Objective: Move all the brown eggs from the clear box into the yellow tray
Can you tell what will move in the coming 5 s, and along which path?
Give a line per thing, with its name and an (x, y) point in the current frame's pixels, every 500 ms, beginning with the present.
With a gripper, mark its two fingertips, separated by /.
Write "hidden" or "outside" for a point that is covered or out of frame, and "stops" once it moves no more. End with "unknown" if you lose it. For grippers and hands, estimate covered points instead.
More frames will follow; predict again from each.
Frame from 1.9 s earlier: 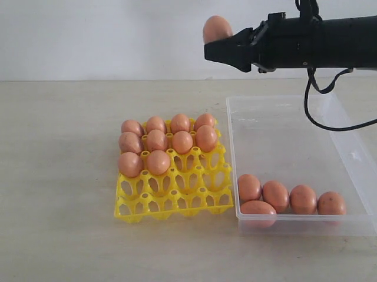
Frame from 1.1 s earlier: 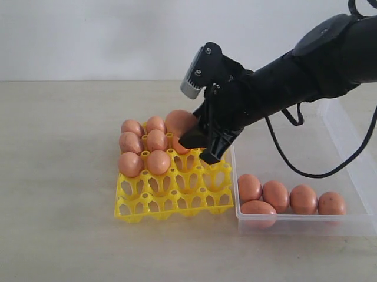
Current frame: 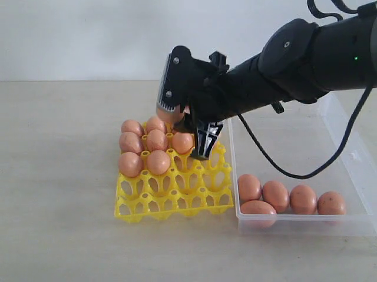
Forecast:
brown egg: (171, 112) hidden (172, 1) (130, 41) (159, 119) (175, 135) (184, 145) (186, 145) (186, 150) (183, 158) (183, 158)
robot's right gripper: (175, 132)/(180, 110) (217, 29)/(235, 9) (152, 10)/(175, 3) (114, 61)/(131, 59) (148, 137)/(162, 128) (171, 156)/(186, 148) (175, 160)/(189, 152) (177, 163)/(192, 154) (177, 166)/(191, 156) (175, 168)/(193, 156) (177, 144)/(196, 130)

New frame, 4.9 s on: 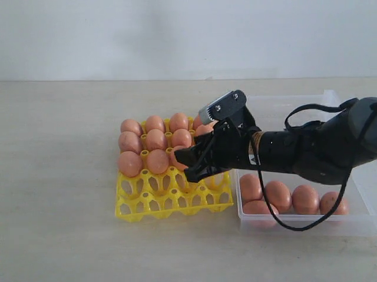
brown egg: (278, 196) (278, 196) (278, 196) (278, 196) (280, 199) (282, 194) (274, 180) (226, 126) (197, 88) (226, 61) (255, 33)
brown egg: (306, 200) (306, 200) (306, 200) (306, 200) (312, 203) (314, 211) (316, 217) stops
brown egg: (334, 207) (334, 207) (334, 207) (334, 207) (342, 209) (344, 211) stops
robot's right gripper: (176, 157)/(194, 144) (230, 74)/(232, 73) (330, 172)/(330, 172) (265, 167)/(286, 159) (265, 201)/(290, 192) (268, 210)/(287, 203) (265, 185)/(284, 178) (232, 68)/(252, 65) (182, 123)/(194, 115) (218, 112)/(232, 101) (240, 23)/(258, 12)

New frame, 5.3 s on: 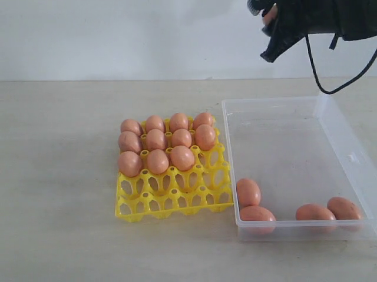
brown egg: (272, 16) hidden hidden (196, 55) (200, 119) (206, 137) (204, 140) (203, 144) (202, 146) (202, 148) (203, 150)
robot's right gripper: (267, 30)/(281, 10) outside outside (174, 60)/(181, 57) (193, 140)/(202, 132) (196, 144)/(205, 135) (192, 155)/(201, 143) (193, 158)/(203, 145) (195, 162)/(203, 148) (195, 163)/(203, 150) (196, 166)/(203, 152)

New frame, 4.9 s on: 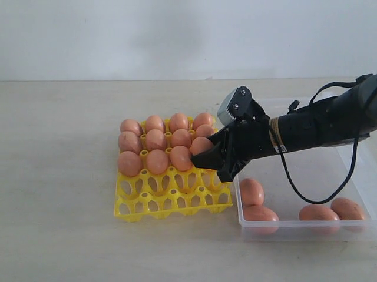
brown egg: (203, 150) (202, 150) (202, 150) (209, 125) (207, 135) (207, 141) (209, 147) (210, 155) (209, 160) stops
robot's right gripper: (196, 166)/(203, 152) (194, 165)/(202, 152) (190, 165)/(198, 153) (202, 136)/(215, 125) (193, 139)/(209, 127) (195, 149)/(211, 136) (198, 161)/(214, 149) (197, 162)/(214, 149) (197, 163)/(215, 149) (313, 93)/(314, 93) (274, 154)/(290, 146)

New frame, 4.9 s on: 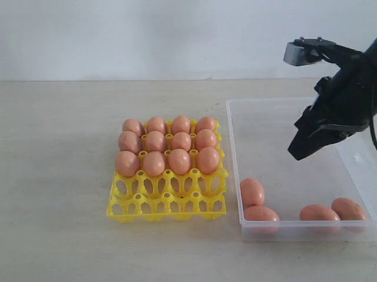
brown egg: (252, 193) (252, 193) (252, 193) (252, 193) (254, 193) (255, 193) (256, 191) (252, 190) (254, 189) (253, 189) (261, 164)
robot's right gripper: (295, 152)/(298, 151) (249, 182)/(275, 178) (242, 183)/(268, 182) (241, 189)/(267, 188) (244, 188)/(261, 188) (244, 190)/(266, 189) (244, 186)/(266, 185) (241, 189)/(263, 188) (239, 190)/(259, 190) (240, 190)/(257, 190) (247, 164)/(265, 162)

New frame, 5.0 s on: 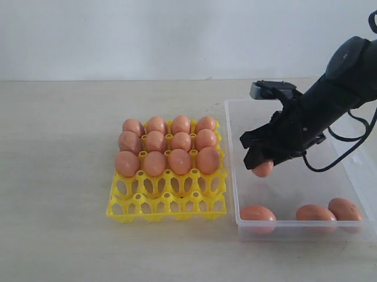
brown egg: (261, 164) hidden (131, 40) (115, 86) (112, 145) (126, 169) (127, 173) (123, 176) stops
robot's right gripper: (247, 164)/(265, 162) (270, 1)/(294, 4) outside (81, 95)/(100, 81) (89, 167)/(107, 145) (112, 177)/(131, 162) (114, 181)/(132, 166) (110, 187)/(127, 169) stops

